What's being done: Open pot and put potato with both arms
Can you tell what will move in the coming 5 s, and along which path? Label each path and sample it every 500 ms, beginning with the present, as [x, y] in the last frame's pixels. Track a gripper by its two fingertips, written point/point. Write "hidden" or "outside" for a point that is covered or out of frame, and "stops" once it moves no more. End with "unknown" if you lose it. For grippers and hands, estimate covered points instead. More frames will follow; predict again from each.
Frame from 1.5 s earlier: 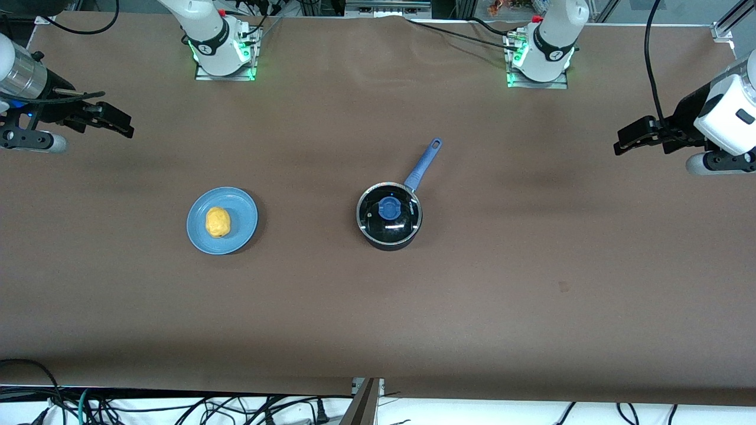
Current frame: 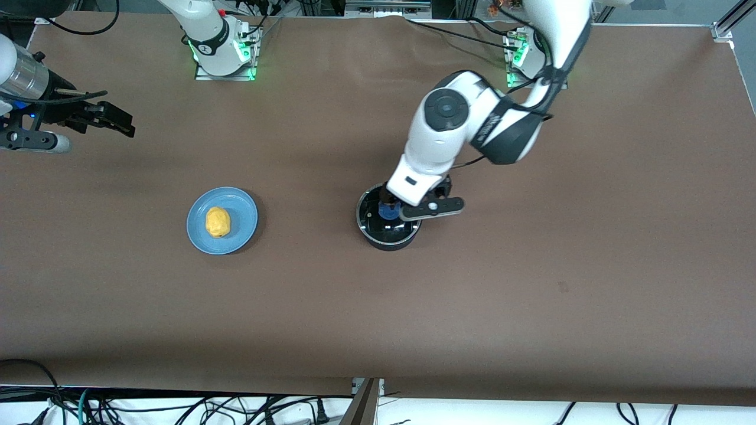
glass lid with blue knob: [389, 212] [389, 212] [389, 213] [386, 215] [385, 216] [401, 226] [453, 236] [514, 237] [575, 238] [593, 238] [593, 238]
yellow potato: [217, 222] [217, 222] [217, 222] [217, 222] [217, 222] [217, 222] [217, 222] [217, 222] [217, 222] [215, 221] [240, 212]
robot's left gripper: [390, 205]/[426, 200] [371, 208]/[406, 206] [369, 208]/[402, 207] [372, 209]/[398, 209] [374, 210]/[395, 209] [377, 209]/[400, 210] [467, 242]/[491, 246] [570, 249]/[592, 258] [592, 235]/[612, 244] [586, 230]/[614, 240] [590, 221]/[624, 229]
robot's right gripper: [88, 129]/[131, 133] [88, 128]/[132, 132] [89, 128]/[132, 132] [89, 128]/[133, 132] [89, 128]/[133, 132] [90, 128]/[133, 132] [105, 156]/[146, 158] [162, 218]/[197, 214] [201, 227]/[231, 222] [205, 225]/[225, 222] [221, 216]/[244, 216]

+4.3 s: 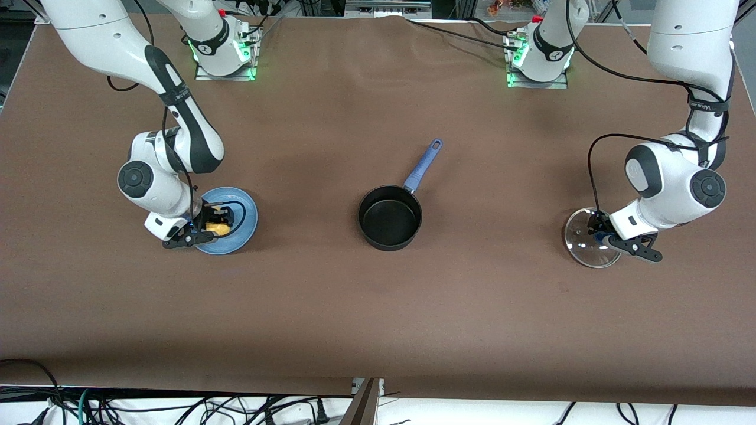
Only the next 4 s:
yellow potato: [217, 222] [214, 219] [278, 202] [314, 207] [350, 212] [385, 217] [394, 222] [400, 226] [400, 226]
robot's left gripper: [590, 232]/[611, 240] [586, 227]/[617, 236] [588, 201]/[627, 204] [624, 164]/[667, 164] [614, 151]/[660, 150] stops
robot's right gripper: [207, 227]/[228, 224] [204, 222]/[226, 219] [270, 204]/[292, 210] [350, 208]/[371, 216] [374, 212]/[393, 220] [372, 212]/[393, 221] [367, 215]/[396, 227] [292, 199]/[330, 211] [162, 186]/[206, 193]

